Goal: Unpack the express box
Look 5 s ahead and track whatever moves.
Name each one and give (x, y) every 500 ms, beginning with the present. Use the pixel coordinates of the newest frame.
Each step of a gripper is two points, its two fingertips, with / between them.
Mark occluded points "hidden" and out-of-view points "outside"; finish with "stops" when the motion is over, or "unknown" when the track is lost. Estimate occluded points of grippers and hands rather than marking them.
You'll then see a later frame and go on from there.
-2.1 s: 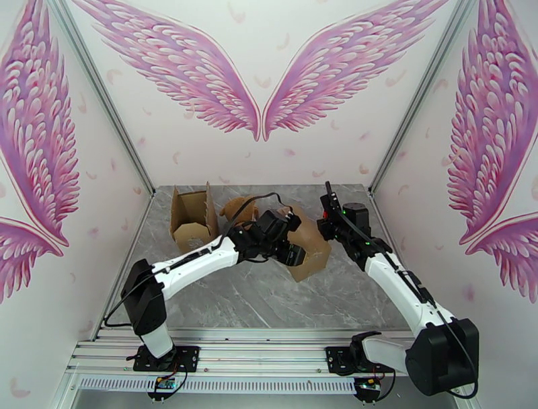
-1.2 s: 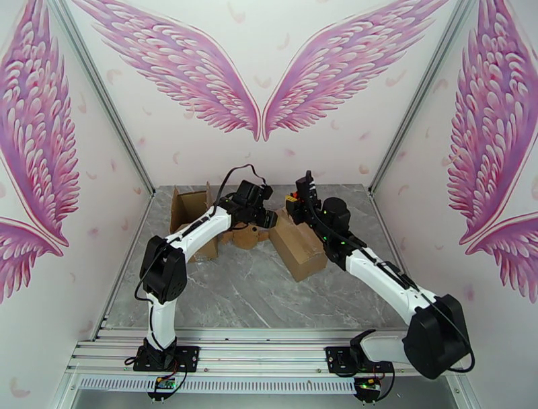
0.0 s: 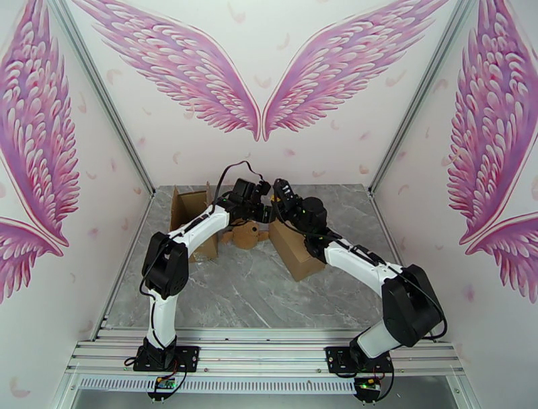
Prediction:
left gripper: (275, 220)/(273, 207) (275, 220)/(273, 207) (275, 220)/(273, 207) (275, 220)/(273, 207) (275, 220)/(273, 207) (276, 220)/(274, 207) (279, 220)/(276, 208) (281, 222)/(278, 209) (282, 223)/(280, 210) (289, 224)/(286, 211) (289, 226)/(284, 213)
right gripper: (274, 200)/(280, 198) (272, 200)/(278, 198) (272, 202)/(278, 199) (274, 205)/(280, 203) (278, 209)/(283, 206) (283, 214)/(288, 211) (287, 219)/(293, 216) (290, 222)/(296, 220) stops

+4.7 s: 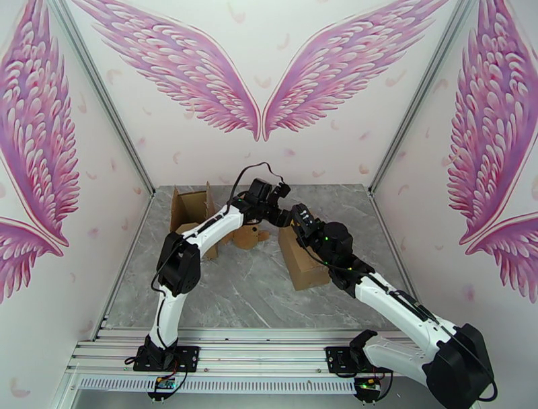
left gripper: (293, 225)/(289, 211) (287, 227)/(281, 214) (281, 229)/(273, 217) (275, 231)/(266, 218) (278, 225)/(273, 212) (286, 220)/(281, 209) stops
right gripper: (293, 224)/(298, 221) (291, 224)/(297, 221) (289, 223)/(295, 220) (286, 222)/(292, 219) (287, 218)/(293, 214) (290, 215)/(296, 212) (291, 215)/(297, 212) (294, 219)/(300, 215) (295, 219)/(301, 216) (295, 216)/(301, 213) (292, 214)/(298, 210)

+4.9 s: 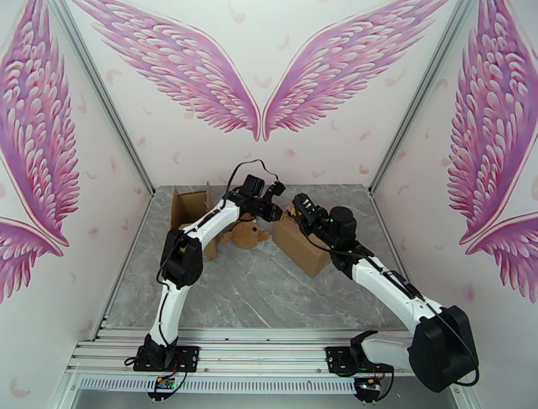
left gripper: (285, 218)/(282, 207) (285, 218)/(282, 207) (285, 218)/(282, 207) (285, 218)/(282, 207) (286, 218)/(282, 207) (287, 218)/(283, 207) (288, 219)/(284, 208) (289, 220)/(285, 209) (289, 220)/(285, 209) (287, 220)/(283, 209) (277, 224)/(271, 211)
right gripper: (292, 213)/(298, 210) (295, 217)/(301, 214) (300, 222)/(306, 218) (305, 226)/(311, 223) (310, 231)/(316, 228) (314, 234)/(320, 230) (317, 236)/(323, 232) (319, 238)/(325, 234) (321, 242)/(327, 238) (325, 244)/(331, 241) (327, 242)/(333, 239)

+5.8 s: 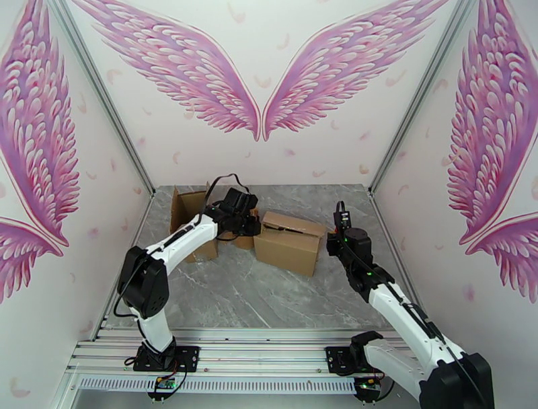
taped brown cardboard box: (290, 243) (289, 245) (288, 247) (288, 247) (288, 248) (288, 247) (288, 246) (290, 242) (299, 237) (306, 232) (308, 231)
red utility knife: (336, 235) (345, 233) (353, 231) (348, 238) (351, 238) (348, 238) (347, 242) (347, 244) (344, 246) (340, 244) (336, 245)
left gripper: (260, 230)/(253, 214) (270, 242)/(264, 220) (281, 255)/(274, 226) (294, 269)/(294, 238) (298, 265)/(298, 236) (299, 267)/(300, 238) (301, 265)/(301, 237) (302, 262)/(302, 234) (301, 256)/(299, 228) (298, 250)/(296, 223) (298, 249)/(295, 222)
right gripper: (331, 237)/(337, 236) (339, 237)/(343, 233) (347, 236)/(348, 231) (347, 241)/(350, 232) (349, 241)/(351, 231) (348, 241)/(351, 232) (347, 243)/(351, 235) (346, 246)/(349, 238) (345, 247)/(348, 238) (340, 246)/(343, 237) (338, 246)/(340, 237)

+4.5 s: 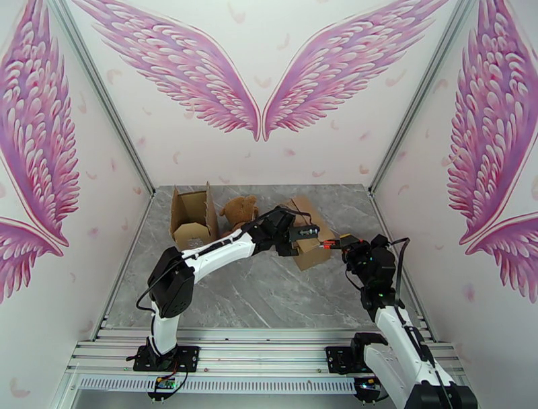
red utility knife: (340, 244) (336, 245) (331, 246) (332, 248) (348, 239) (356, 211) (325, 194) (306, 187) (326, 191) (347, 215) (343, 244)
left gripper: (298, 250)/(296, 223) (298, 249)/(295, 222) (296, 247)/(293, 220) (297, 244)/(292, 218) (301, 232)/(288, 209) (301, 232)/(289, 210) (314, 247)/(302, 224) (323, 258)/(311, 234) (307, 238)/(296, 216) (288, 211)/(278, 195) (294, 220)/(287, 207)
right gripper: (340, 246)/(343, 237) (338, 246)/(340, 237) (335, 246)/(337, 237) (336, 248)/(338, 239) (347, 240)/(350, 231) (355, 212)/(359, 208) (322, 195)/(328, 193) (303, 189)/(310, 187) (322, 192)/(329, 191) (343, 214)/(350, 214) (340, 242)/(346, 243)

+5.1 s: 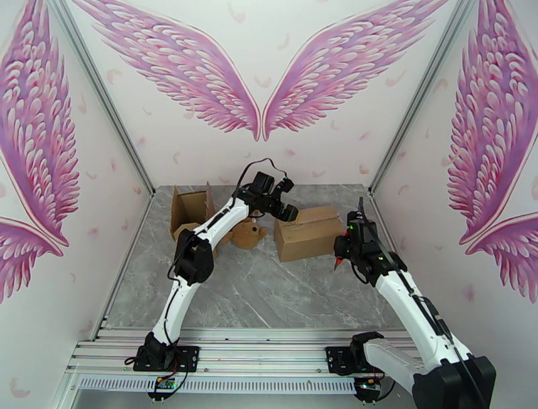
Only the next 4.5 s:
taped brown cardboard box: (309, 233) (303, 246) (309, 252) (307, 249) (304, 246) (303, 245) stops
red utility knife: (342, 250) (335, 233) (329, 211) (339, 214) (349, 217) (357, 226) (361, 233) (362, 232) (360, 231) (357, 230)
left gripper: (295, 221)/(289, 210) (294, 236)/(288, 222) (298, 254)/(295, 236) (299, 260)/(297, 234) (300, 266)/(298, 233) (307, 267)/(308, 232) (315, 263)/(318, 232) (315, 263)/(319, 231) (311, 261)/(315, 229) (305, 259)/(309, 228)
right gripper: (339, 247)/(346, 248) (332, 231)/(339, 231) (325, 211)/(332, 211) (336, 216)/(340, 213) (346, 220)/(348, 214) (356, 228)/(358, 221) (363, 234)/(365, 226) (364, 233)/(367, 225) (363, 232)/(365, 224) (360, 232)/(362, 223)

